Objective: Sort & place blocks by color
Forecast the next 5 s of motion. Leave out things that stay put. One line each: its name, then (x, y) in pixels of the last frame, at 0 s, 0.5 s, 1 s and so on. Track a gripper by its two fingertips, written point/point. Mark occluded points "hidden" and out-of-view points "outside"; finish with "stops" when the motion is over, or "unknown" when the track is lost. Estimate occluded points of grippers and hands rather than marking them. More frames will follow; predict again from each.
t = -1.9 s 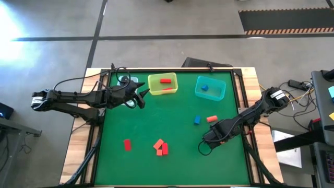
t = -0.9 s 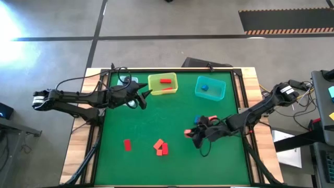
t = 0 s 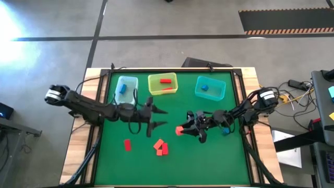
small red cube: (180, 131) (180, 129) (180, 127) (179, 127) (176, 121) (172, 113) hidden (158, 81) stops
robot's left gripper: (168, 113)/(168, 121) (176, 125)/(175, 134) (181, 123)/(180, 135) (181, 123)/(181, 130) (180, 123)/(179, 128) (166, 92)/(167, 97) (157, 79)/(158, 83) stops
robot's right gripper: (181, 131)/(179, 128) (181, 128)/(179, 125) (181, 127)/(179, 124) (181, 126)/(179, 124) (184, 125)/(179, 120) (186, 123)/(183, 117) (184, 118)/(183, 113) (184, 90)/(187, 86) (188, 78)/(192, 73) stops

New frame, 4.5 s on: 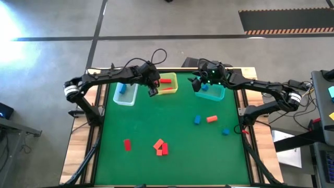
small red cube: (157, 83) (159, 83) (162, 83) (163, 84) (159, 93) (158, 92) (150, 112) (151, 116) stops
robot's left gripper: (156, 81)/(157, 84) (158, 79)/(159, 83) (163, 79)/(163, 84) (164, 82)/(164, 86) (159, 92)/(159, 96) (159, 92)/(159, 96) (149, 111)/(150, 114) (150, 112)/(152, 117) (142, 99)/(145, 105) (124, 82)/(128, 84) (122, 86)/(126, 88)

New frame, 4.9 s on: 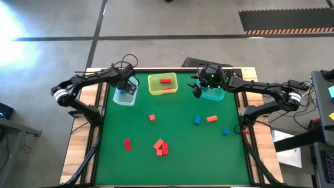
blue rectangular block: (123, 89) (123, 89) (124, 90) (124, 90) hidden hidden (170, 82) (171, 82) (172, 83) hidden (210, 91)
robot's left gripper: (122, 86)/(126, 88) (123, 86)/(128, 89) (123, 87)/(128, 90) (124, 88)/(127, 89) (132, 76)/(135, 78) (158, 81)/(158, 85) (168, 80)/(168, 84) (171, 80)/(172, 84) (171, 80)/(172, 86) (171, 84)/(172, 90) (171, 84)/(172, 90)
robot's right gripper: (187, 83)/(190, 77) (187, 83)/(190, 77) (187, 83)/(190, 77) (187, 83)/(190, 77) (185, 85)/(188, 78) (173, 86)/(174, 79) (170, 86)/(170, 78) (170, 86)/(170, 78) (170, 85)/(170, 81) (189, 81)/(192, 78) (206, 83)/(211, 81)

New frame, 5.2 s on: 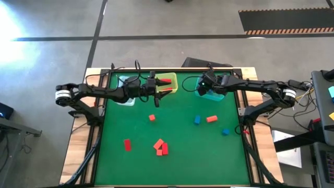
robot's left gripper: (171, 84)/(172, 90) (170, 90)/(171, 95) (159, 111)/(160, 117) (155, 113)/(156, 118) (152, 114)/(154, 119) (151, 115)/(152, 120) (150, 116)/(151, 119) (145, 102)/(147, 105) (122, 84)/(125, 85) (122, 84)/(127, 87) (127, 82)/(132, 85)
robot's right gripper: (205, 84)/(212, 81) (205, 84)/(212, 80) (203, 82)/(210, 79) (202, 82)/(209, 79) (202, 82)/(209, 79) (202, 82)/(209, 79) (202, 82)/(209, 79) (202, 83)/(209, 79) (202, 83)/(209, 79) (202, 83)/(208, 79) (200, 86)/(206, 82)

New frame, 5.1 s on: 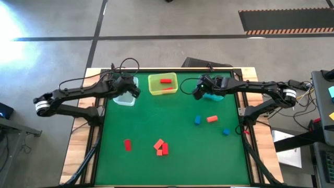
blue rectangular block: (197, 120) (197, 120) (197, 120) hidden hidden hidden hidden hidden hidden (208, 89) hidden
robot's left gripper: (130, 81)/(135, 84) (144, 78)/(148, 83) (145, 75)/(150, 80) (145, 75)/(149, 80) (145, 72)/(150, 78) (146, 72)/(150, 78) (146, 72)/(150, 78) (146, 71)/(150, 77) (146, 72)/(150, 77) (147, 72)/(151, 78) (151, 81)/(155, 86)
robot's right gripper: (198, 88)/(204, 84) (192, 113)/(195, 108) (196, 118)/(202, 114) (196, 124)/(204, 122) (193, 122)/(200, 121) (194, 123)/(201, 121) (192, 123)/(196, 121) (187, 107)/(190, 104) (202, 83)/(205, 81) (205, 85)/(212, 82) (191, 82)/(198, 77)

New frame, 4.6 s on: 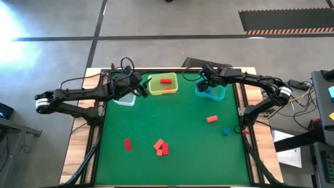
red rectangular block: (127, 145) (127, 145) (127, 145) (127, 145) hidden hidden hidden hidden hidden (161, 78) (159, 81)
robot's left gripper: (147, 73)/(151, 78) (153, 84)/(156, 90) (143, 105)/(148, 108) (130, 133)/(136, 135) (122, 145)/(129, 146) (123, 141)/(130, 143) (126, 142)/(131, 143) (132, 137)/(136, 138) (149, 105)/(152, 108) (162, 75)/(164, 78) (160, 74)/(163, 78)
robot's right gripper: (204, 84)/(212, 81) (187, 82)/(194, 77) (181, 81)/(186, 74) (181, 81)/(186, 74) (181, 82)/(186, 75) (181, 83)/(186, 76) (181, 83)/(186, 76) (182, 83)/(187, 77) (184, 86)/(189, 80) (190, 85)/(195, 78) (192, 86)/(197, 79)

